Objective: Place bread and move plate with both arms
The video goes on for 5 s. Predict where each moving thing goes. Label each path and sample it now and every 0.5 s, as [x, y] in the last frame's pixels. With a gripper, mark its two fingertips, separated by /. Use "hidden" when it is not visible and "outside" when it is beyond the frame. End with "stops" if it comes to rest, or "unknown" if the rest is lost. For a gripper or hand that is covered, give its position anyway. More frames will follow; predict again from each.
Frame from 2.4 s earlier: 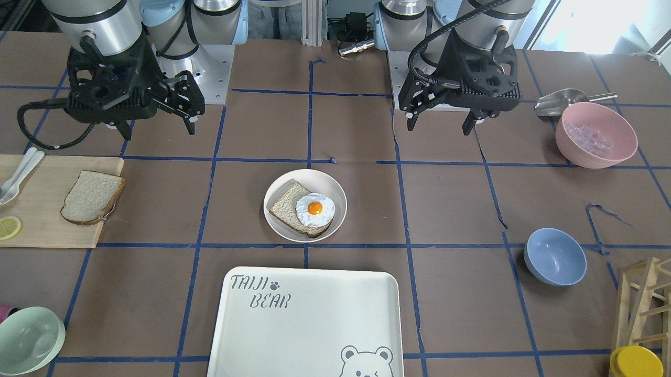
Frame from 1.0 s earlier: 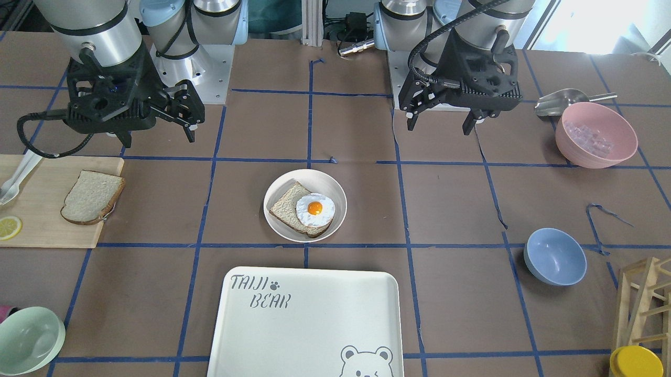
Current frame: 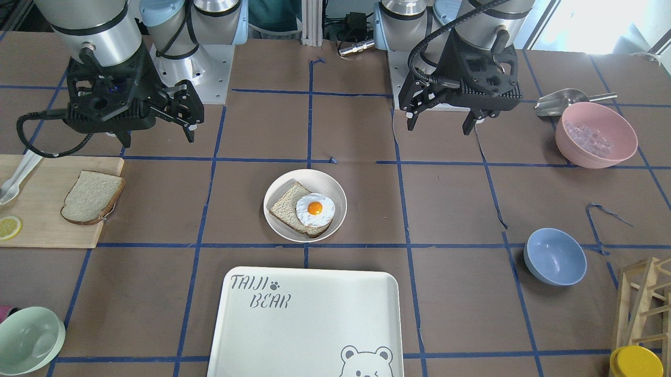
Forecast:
plain bread slice: [92, 197] [92, 197] [92, 197] [92, 197] [92, 197] [92, 197] [92, 198] [91, 199] [93, 205] [97, 215] [146, 213]
robot's right gripper: [190, 138]/[132, 142] [190, 142]/[133, 146] [160, 171]/[110, 168] [139, 180]/[98, 171] [139, 185]/[100, 175] [135, 188]/[99, 179] [128, 188]/[102, 182] [121, 187]/[104, 183] [118, 186]/[115, 185] [120, 188]/[117, 188] [149, 188]/[145, 188]

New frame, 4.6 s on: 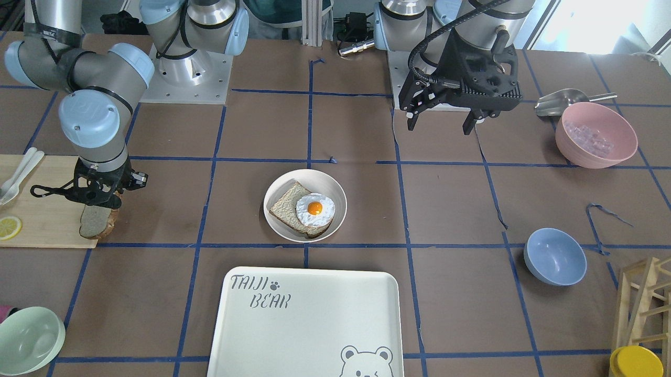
plain bread slice: [97, 217] [154, 213] [211, 208] [268, 206] [290, 208] [295, 212] stops
robot's left gripper: [462, 131]/[412, 127] [462, 131]/[412, 127] [462, 130]/[412, 127] [462, 130]/[412, 127] [462, 130]/[412, 127] [462, 130]/[412, 127] [462, 130]/[412, 127] [458, 137]/[408, 134] [409, 161]/[365, 161] [376, 177]/[341, 183] [364, 180]/[336, 188]
robot's right gripper: [120, 189]/[117, 188] [157, 187]/[154, 187] [236, 182]/[233, 181] [295, 183]/[292, 182] [305, 184]/[303, 183] [315, 189]/[302, 184] [316, 188]/[276, 177] [242, 173]/[193, 171] [196, 143]/[137, 151] [180, 136]/[123, 148] [178, 135]/[121, 146]

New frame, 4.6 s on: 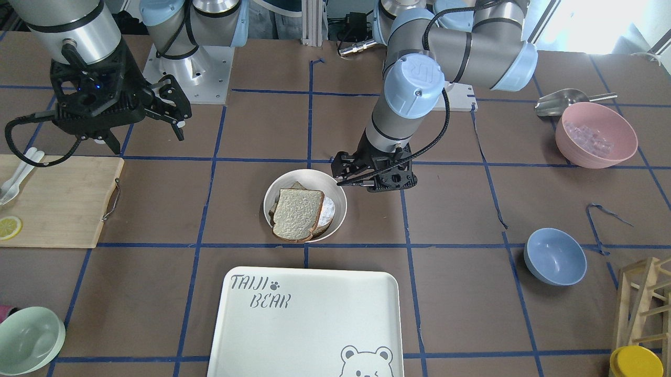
plain bread slice: [298, 214] [298, 214] [298, 214] [297, 217] [297, 222] [296, 231] [294, 252] [298, 286] [301, 320] [303, 339] [303, 339]
white round plate: [305, 205] [305, 205] [305, 205] [306, 208] [307, 211] [308, 219] [308, 240] [310, 273] [313, 307] [315, 327] [315, 327]
egg-topped bread slice: [300, 208] [300, 208] [300, 208] [301, 211] [303, 215] [304, 223] [304, 244] [307, 278] [309, 311] [310, 331] [310, 331]
fried egg: [316, 209] [316, 209] [316, 209] [317, 212] [318, 215] [319, 223] [320, 244] [324, 278] [327, 311] [329, 331] [329, 331]
robot's left gripper: [374, 177]/[340, 184] [361, 181]/[335, 188] [354, 187]/[336, 192] [346, 190]/[344, 191] [346, 192]/[344, 193] [346, 206]/[345, 206] [350, 227]/[348, 227] [346, 276]/[344, 277] [353, 299]/[352, 300] [359, 300]/[356, 301] [376, 272]/[346, 281]
robot's right gripper: [179, 136]/[123, 148] [178, 134]/[121, 145] [173, 119]/[113, 125] stops

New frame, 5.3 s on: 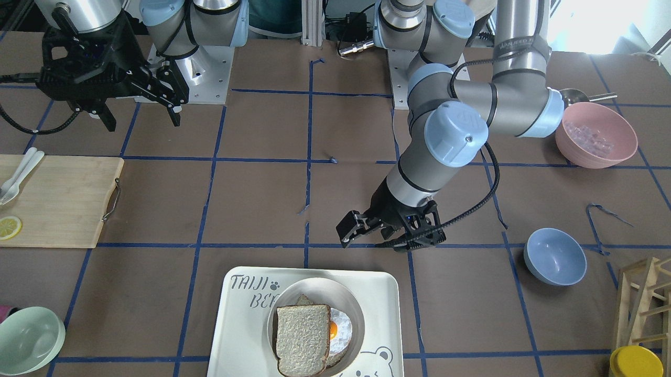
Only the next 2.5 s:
robot's left gripper: [382, 236]/[345, 244] [387, 162]/[348, 167] [418, 116]/[374, 113] [462, 120]/[416, 115] [469, 119]/[422, 115] [471, 119]/[423, 116]

